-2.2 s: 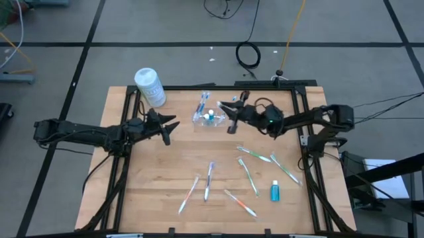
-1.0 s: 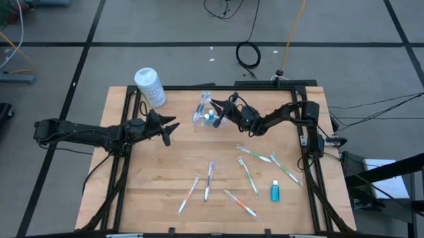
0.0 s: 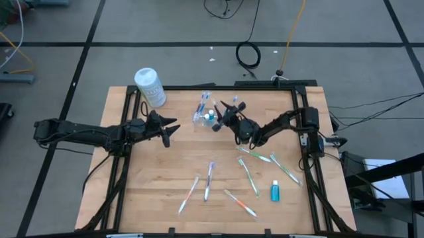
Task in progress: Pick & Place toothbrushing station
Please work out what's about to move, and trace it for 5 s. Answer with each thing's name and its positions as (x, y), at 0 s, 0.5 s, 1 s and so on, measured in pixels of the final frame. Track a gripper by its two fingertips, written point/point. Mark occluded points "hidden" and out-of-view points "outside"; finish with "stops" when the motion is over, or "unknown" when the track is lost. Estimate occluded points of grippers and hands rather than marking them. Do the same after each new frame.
robot's left gripper: (177, 120)/(181, 126) (177, 120)/(181, 126) (177, 120)/(181, 126) (177, 120)/(181, 125) (178, 120)/(181, 125) (179, 125)/(181, 130) (185, 133)/(187, 138) (200, 148)/(203, 154) (196, 175)/(200, 180) (196, 178)/(200, 183) (197, 178)/(198, 180)
robot's right gripper: (215, 106)/(220, 102) (223, 102)/(229, 98) (224, 101)/(231, 97) (232, 110)/(237, 104) (246, 135)/(248, 129) (246, 139)/(248, 133) (241, 135)/(243, 129) stops

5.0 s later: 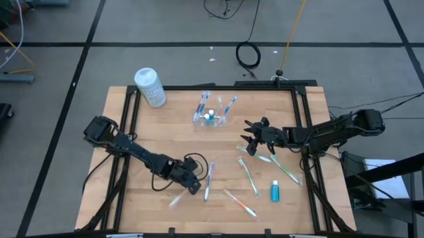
orange and white toothbrush: (185, 192) (190, 163) (194, 134) (198, 104) (201, 102) (201, 104) stops
robot's left gripper: (197, 178)/(198, 180) (201, 174)/(202, 175) (202, 122)/(203, 122) (201, 93)/(201, 93) (205, 88)/(206, 88) (207, 94)/(208, 94) (202, 98)/(203, 98) (202, 98)/(203, 99) (200, 98)/(205, 101) (197, 98)/(202, 103) (192, 117)/(196, 122)

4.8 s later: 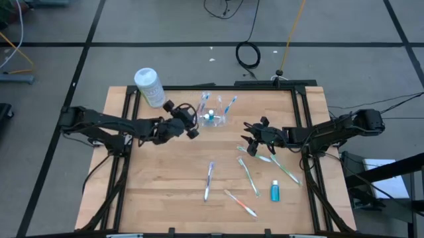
green and white toothbrush: (254, 154) (254, 154) (254, 154) (254, 154) (254, 155) (253, 155) (249, 151) (241, 136) (231, 117) (220, 109) (218, 105)
robot's left gripper: (192, 106)/(196, 112) (197, 133)/(200, 138) (197, 135)/(200, 140) (197, 135)/(200, 140) (197, 132)/(200, 138) (196, 129)/(200, 134) stops
robot's right gripper: (241, 136)/(244, 130) (241, 136)/(244, 130) (241, 135)/(244, 129) (243, 147)/(244, 141) (241, 152)/(242, 146) (240, 152)/(241, 147) (235, 149)/(236, 148) (230, 128)/(230, 127) (221, 110)/(221, 108) (207, 100)/(208, 99) (208, 99)/(208, 98)

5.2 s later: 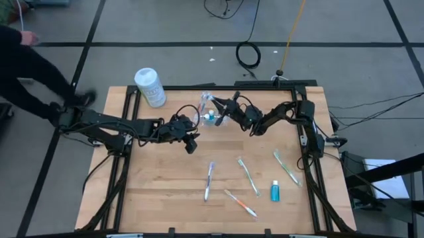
green and white toothbrush: (218, 105) (222, 108) (223, 107) (224, 107) (224, 107) (224, 107) (224, 107) (224, 108) stops
robot's right gripper: (212, 99)/(212, 98) (213, 104)/(213, 103) (216, 104)/(218, 101) (223, 102)/(229, 98) (225, 106)/(229, 103) (218, 98)/(222, 93) (220, 96)/(223, 93) (222, 97)/(222, 97) (224, 102)/(224, 102) (226, 102)/(227, 101) (226, 107)/(230, 102)

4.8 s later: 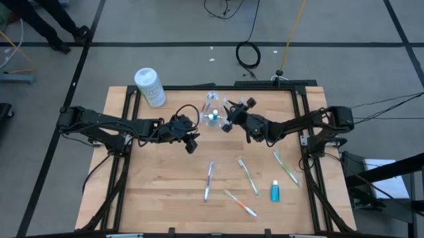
purple and white toothbrush: (209, 181) (209, 181) (209, 181) (209, 181) (209, 181) (210, 182) (208, 185) (207, 187) (206, 185) (206, 176) (207, 149)
robot's left gripper: (196, 129)/(200, 134) (196, 129)/(200, 134) (197, 133)/(200, 138) (197, 146)/(201, 151) (209, 158)/(213, 163) (212, 160)/(215, 164) (212, 164)/(215, 169) (212, 167)/(214, 172) (213, 167)/(214, 169) (215, 164)/(215, 165) (212, 138)/(212, 138)
robot's right gripper: (225, 105)/(228, 101) (229, 115)/(233, 110) (229, 130)/(232, 125) (230, 135)/(233, 129) stops

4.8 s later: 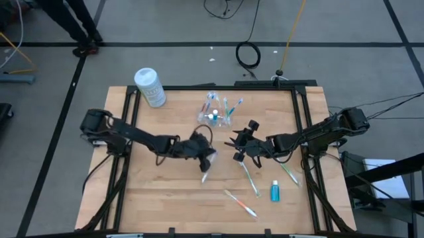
purple and white toothbrush: (209, 167) (203, 123) (203, 118) (203, 112) (203, 108) stops
robot's left gripper: (216, 152)/(216, 152) (203, 112)/(203, 112) (195, 87)/(195, 87) (199, 90)/(199, 90) (203, 98)/(204, 98) (203, 99)/(204, 100) (197, 99)/(203, 103) (196, 114)/(200, 120) (196, 127)/(200, 134) stops
robot's right gripper: (231, 137)/(233, 131) (233, 137)/(236, 132) (236, 137)/(239, 132) (236, 138)/(239, 133) (236, 138)/(239, 133) (236, 138)/(239, 133) (236, 139)/(238, 134) (235, 139)/(238, 135) (233, 153)/(235, 147) (238, 162)/(240, 155) (241, 160)/(243, 154)

